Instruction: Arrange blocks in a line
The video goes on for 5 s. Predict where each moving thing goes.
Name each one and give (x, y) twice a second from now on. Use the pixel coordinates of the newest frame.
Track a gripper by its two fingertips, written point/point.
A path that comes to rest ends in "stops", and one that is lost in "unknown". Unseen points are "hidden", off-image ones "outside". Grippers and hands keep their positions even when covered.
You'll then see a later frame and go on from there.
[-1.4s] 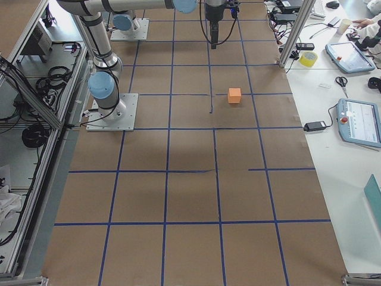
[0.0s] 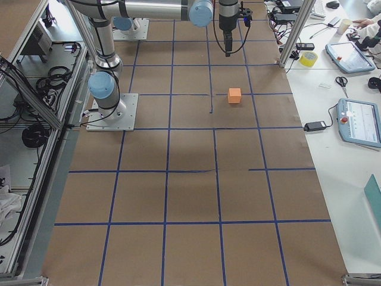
orange block: (235, 95) (235, 95) (235, 95) (235, 95) (235, 95) (234, 87) (233, 65) (232, 53) (229, 55) stops
robot's right gripper: (227, 45)/(228, 56) (239, 65)/(240, 76) (240, 80)/(241, 91) (236, 86)/(237, 98) (233, 89)/(234, 100) (234, 86)/(235, 93) (234, 62)/(235, 68) (230, 48)/(230, 54) (227, 52)/(228, 57) (227, 55)/(228, 61) (227, 55)/(227, 61)

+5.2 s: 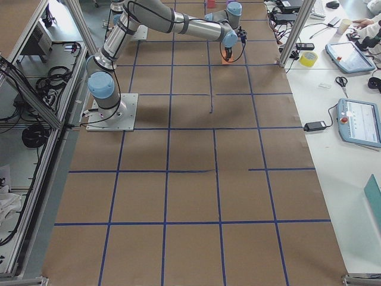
robot's left gripper: outside outside outside outside outside/(223, 2) (226, 19)/(229, 27) (226, 38)/(230, 46) (227, 47)/(230, 56) (227, 51)/(230, 60) (227, 54)/(229, 62) (228, 54)/(229, 59)
robot's right gripper: (227, 55)/(227, 60) (226, 55)/(227, 61) (227, 54)/(227, 62) (230, 46)/(231, 56) (234, 40)/(234, 52) (220, 36)/(222, 48) (214, 38)/(215, 51) (211, 39)/(213, 52) stops

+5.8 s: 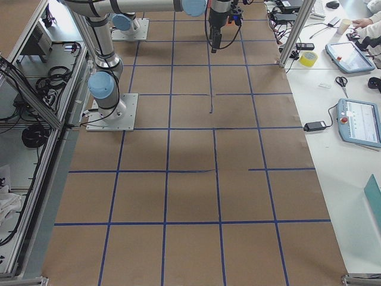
robot's left gripper: (229, 17)/(230, 22) outside outside outside outside/(224, 0) outside/(224, 3) (223, 1)/(223, 4) stops

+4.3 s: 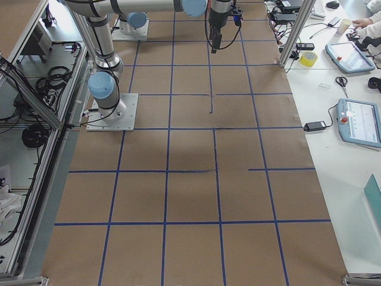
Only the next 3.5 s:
robot's left gripper: (222, 2)/(223, 6) (222, 3)/(222, 6) outside/(222, 5) outside outside outside outside outside

